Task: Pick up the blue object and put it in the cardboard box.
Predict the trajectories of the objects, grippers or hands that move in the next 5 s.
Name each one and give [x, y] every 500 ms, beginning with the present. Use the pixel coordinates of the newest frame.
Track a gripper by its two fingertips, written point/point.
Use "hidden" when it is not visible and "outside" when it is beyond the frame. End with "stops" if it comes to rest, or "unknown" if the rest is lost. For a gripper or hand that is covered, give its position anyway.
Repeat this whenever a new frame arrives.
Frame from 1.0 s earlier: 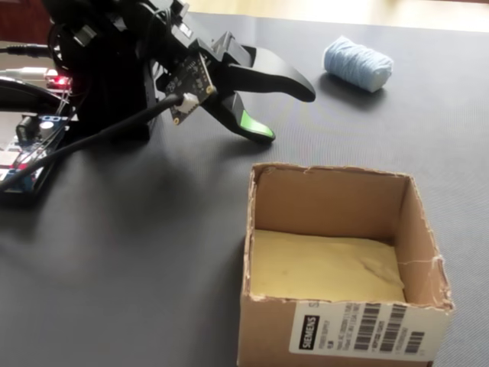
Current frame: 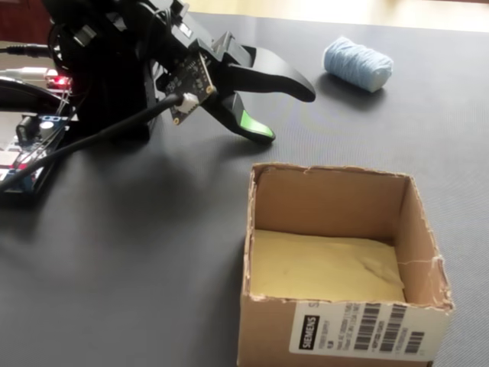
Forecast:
black gripper with green pads: [273, 138]/[313, 99] [273, 138]/[313, 99] [273, 138]/[313, 99] [273, 136]/[312, 95] [271, 120]/[307, 77] [264, 95]/[294, 47] [277, 70]/[306, 21] [311, 54]/[347, 14] [327, 67]/[369, 34] [330, 81]/[369, 53] [339, 76]/[374, 47]

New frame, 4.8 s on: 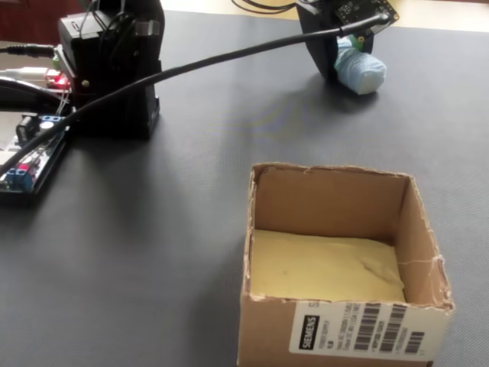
light blue yarn spool: [357, 67] [369, 52] [382, 37] [376, 99] [365, 180] [354, 261] [351, 278] stops
black gripper with green pads: [332, 81]/[367, 56] [349, 69]/[384, 35] [366, 56]/[401, 14] [363, 82]/[395, 46] [355, 118]/[382, 91] [347, 154]/[369, 136] [327, 153]/[353, 129] [304, 143]/[337, 110] [280, 133]/[322, 90] [276, 135]/[316, 93] [274, 137]/[313, 94]

